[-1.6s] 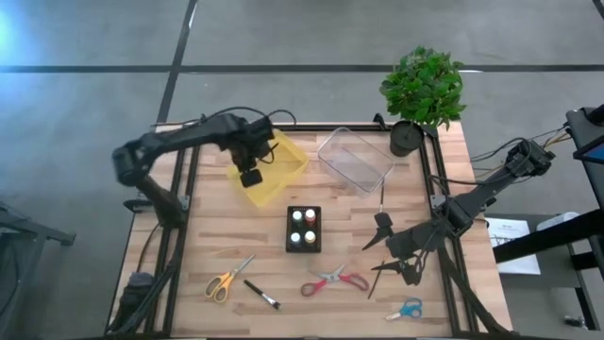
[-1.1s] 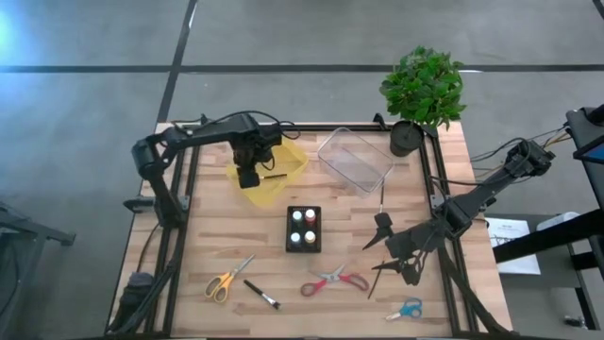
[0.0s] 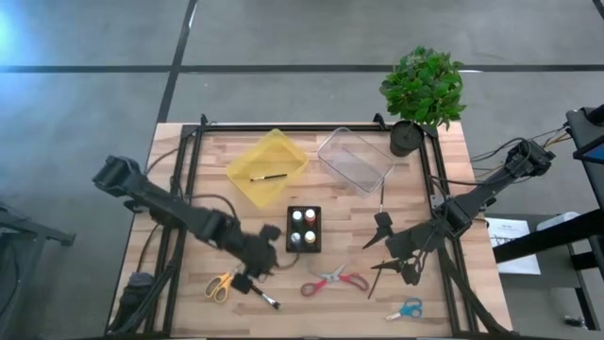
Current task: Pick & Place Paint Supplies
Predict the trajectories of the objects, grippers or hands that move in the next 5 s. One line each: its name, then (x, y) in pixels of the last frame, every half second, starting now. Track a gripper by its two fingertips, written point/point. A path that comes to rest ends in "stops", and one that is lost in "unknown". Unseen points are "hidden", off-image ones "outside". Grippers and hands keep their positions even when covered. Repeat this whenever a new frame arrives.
thick flat black paintbrush: (262, 295) hidden hidden hidden hidden (250, 239) (258, 153) (260, 154) (265, 153) (267, 165) (269, 177)
robot's left gripper: (278, 265)/(273, 274) (280, 298)/(275, 306) (279, 301)/(275, 310) (281, 302)/(277, 309) (277, 300)/(277, 301) (272, 212)/(272, 212) (273, 142)/(273, 142) (274, 144)/(275, 145) (280, 141)/(281, 142) (280, 140)/(281, 143) (294, 154)/(295, 163)

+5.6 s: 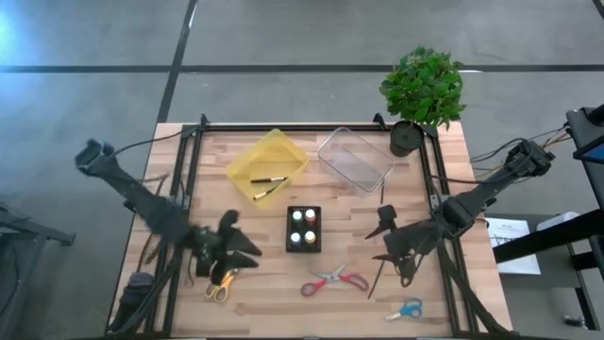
slim black paintbrush: (382, 198) (382, 198) (382, 198) (382, 198) (382, 198) (382, 198) (386, 199) (368, 195) (344, 191) (320, 186) (302, 181)
robot's left gripper: (262, 255)/(259, 266) (241, 260)/(243, 271) (243, 257)/(244, 268) stops
robot's right gripper: (372, 256)/(366, 238) (390, 229)/(380, 216) (388, 231)/(375, 223) (385, 223)/(372, 216) (388, 220)/(374, 214) (385, 217)/(379, 214) (381, 213)/(381, 213) (370, 225)/(370, 225) (348, 236)/(348, 236) (310, 193)/(310, 193) (288, 171)/(288, 170)

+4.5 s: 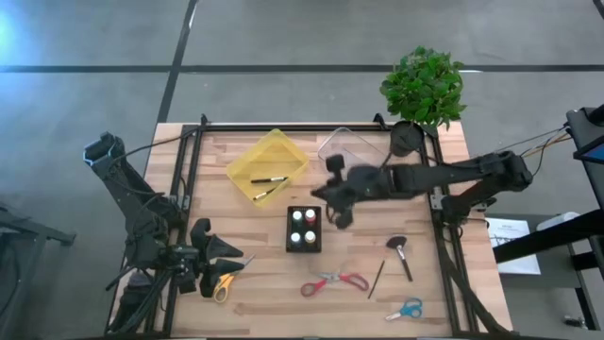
slim black paintbrush: (320, 186) (302, 181) (284, 175) (275, 172) (277, 172) (274, 174) (263, 171) (254, 166) stops
robot's left gripper: (243, 256)/(244, 267) (244, 254)/(245, 266) (246, 249)/(248, 261) (247, 243)/(248, 254) (247, 243)/(249, 254) (247, 243)/(249, 254) (247, 238)/(249, 249) (247, 235)/(250, 246) (248, 237)/(250, 248) stops
robot's right gripper: (310, 193)/(310, 193) (288, 171)/(288, 170) (269, 161)/(269, 161) (269, 159)/(269, 159) (272, 162)/(272, 162) (274, 166)/(272, 158) (291, 180)/(289, 169) (343, 231)/(340, 220) (379, 246)/(379, 235) (393, 259)/(391, 248) (390, 252)/(389, 241)

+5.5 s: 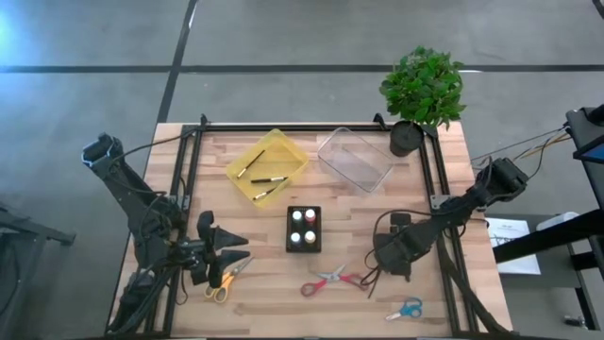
black fan brush: (401, 257) (374, 230) (347, 203) (320, 176) (295, 164) (270, 152) (273, 156) stops
robot's right gripper: (393, 249)/(393, 239) (390, 247)/(390, 246) (361, 226)/(361, 226) (315, 170)/(315, 170) (280, 148)/(280, 148) (266, 142)/(266, 142) (270, 147)/(270, 147) (271, 150)/(272, 143) (296, 178)/(297, 167) (364, 216)/(362, 205) (391, 245)/(385, 235)

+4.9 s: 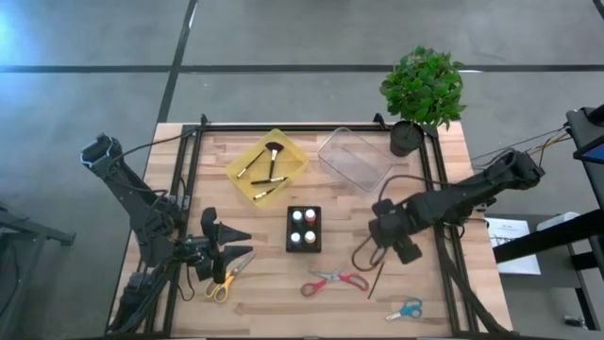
thin orange-tipped paintbrush: (378, 276) (378, 276) (378, 276) (378, 276) (378, 276) (377, 277) (373, 278) (369, 279) (366, 275) (364, 270) (362, 267)
robot's left gripper: (252, 238)/(253, 249) (252, 236)/(254, 248) (253, 236)/(254, 247) (253, 236)/(254, 247) (253, 237)/(254, 249) (253, 237)/(255, 249) (254, 237)/(255, 248) (260, 241)/(260, 255) (312, 269)/(304, 289) (337, 278)/(329, 299) (343, 272)/(336, 292)
robot's right gripper: (389, 243)/(384, 233) (393, 252)/(386, 243) (393, 253)/(386, 244) (391, 258)/(384, 249) (394, 256)/(387, 247) (389, 254)/(389, 254) (389, 258)/(389, 258) (382, 258)/(382, 258) (380, 254)/(380, 254) (379, 251)/(379, 251) (374, 251)/(374, 251)

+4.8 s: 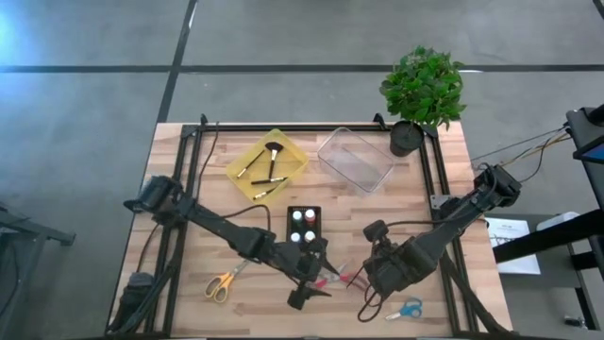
thin orange-tipped paintbrush: (362, 267) (362, 266) (361, 264) (360, 263) (356, 263) (348, 262) (345, 262) (335, 266) (306, 275) (267, 196) (264, 173)
robot's left gripper: (339, 275)/(331, 295) (348, 266)/(343, 287) (358, 259)/(355, 279) (357, 255)/(355, 274) (358, 253)/(356, 273) (358, 254)/(356, 269) (357, 261)/(357, 262) (354, 273)/(354, 274) (327, 289)/(327, 290) (278, 182)/(279, 183) (271, 150)/(272, 151)
robot's right gripper: (375, 251)/(375, 251) (374, 251)/(374, 251) (374, 251)/(374, 251) (372, 248)/(372, 248) (366, 249)/(366, 249) (362, 249)/(362, 249) (362, 252)/(362, 252) (370, 251)/(370, 250) (377, 254)/(377, 254) (377, 248)/(377, 248) (376, 248)/(376, 248)

